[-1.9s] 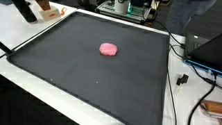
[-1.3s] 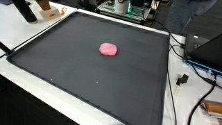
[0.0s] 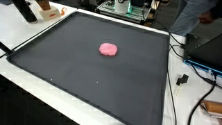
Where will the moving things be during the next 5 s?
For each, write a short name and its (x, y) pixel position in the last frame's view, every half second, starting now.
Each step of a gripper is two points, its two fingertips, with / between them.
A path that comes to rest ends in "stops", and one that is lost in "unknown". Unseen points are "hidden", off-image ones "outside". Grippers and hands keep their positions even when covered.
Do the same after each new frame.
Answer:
teal measuring spoon: hidden hidden hidden hidden (113, 1) (108, 7) (105, 18) (103, 28) (102, 32) (100, 35) (98, 36)
gripper: outside outside outside outside outside outside (99, 12)/(106, 8) (96, 22)/(102, 17) (94, 29)/(99, 24) (94, 30)/(99, 26) (92, 30)/(97, 25)

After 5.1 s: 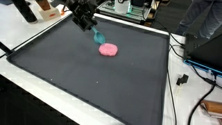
teal measuring spoon: (98, 36) (99, 34) (99, 33) (104, 31) (107, 28) (105, 26) (101, 25) (96, 26) (93, 30) (91, 34) (88, 36)
gripper: (91, 30)/(97, 25) (92, 28)/(97, 23) (92, 25)/(99, 22) (100, 19)/(109, 19) (106, 15)/(115, 18) (108, 13)/(116, 19) (105, 15)/(112, 23) (102, 17)/(107, 26) (99, 24)/(103, 32) (97, 28)/(101, 36) (95, 30)/(99, 38)

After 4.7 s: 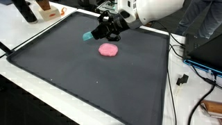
teal measuring spoon: (90, 35) (87, 36) (84, 35) (90, 32) (97, 27) (102, 19) (105, 17) (106, 19) (107, 20) (108, 25) (109, 30)
gripper: (96, 29)/(100, 38) (92, 30)/(98, 38) (89, 27)/(95, 35) (90, 22)/(98, 28) (95, 14)/(104, 18) (98, 5)/(108, 7) outside outside (101, 6)/(110, 4) (97, 17)/(105, 12) (99, 25)/(105, 19)

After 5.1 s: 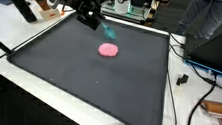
teal measuring spoon: (109, 31) (108, 38) (107, 42) (107, 44) (106, 45) (106, 45) (106, 45) (106, 45) (106, 45) (106, 42) (104, 35)
gripper: (99, 26)/(105, 20) (99, 33)/(104, 27) (98, 38)/(103, 33) (97, 40)/(102, 36) (97, 41)/(101, 37) (97, 42)/(101, 38) (97, 42)/(101, 38) (97, 42)/(101, 38) (98, 41)/(102, 37) (96, 37)/(102, 32) (94, 28)/(102, 22)

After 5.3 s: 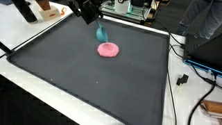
teal measuring spoon: (101, 33) (100, 28) (102, 25) (105, 24) (106, 22) (106, 22) (104, 23) (99, 26) (97, 29) (96, 32) (95, 34)
gripper: (92, 23)/(102, 18) (91, 14)/(102, 12) (98, 12)/(108, 12) (101, 10)/(112, 11) (103, 8)/(113, 9) (103, 8)/(113, 9) (100, 9)/(111, 10) (91, 15)/(101, 13) (88, 21)/(96, 17) (87, 26)/(93, 20) (86, 30)/(91, 24)

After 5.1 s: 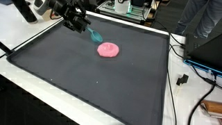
teal measuring spoon: (95, 35) (94, 38) (93, 40) (93, 41) (92, 41) (92, 41) (92, 41) (92, 42) (90, 42) (84, 41) (80, 39)
gripper: (86, 31)/(90, 25) (85, 34)/(89, 28) (85, 36)/(89, 30) (85, 37)/(89, 31) (83, 37)/(88, 31) (83, 37)/(87, 31) (85, 35)/(91, 30) (86, 32)/(95, 31) (87, 32)/(96, 34) (85, 31)/(93, 37) (84, 28)/(90, 36)

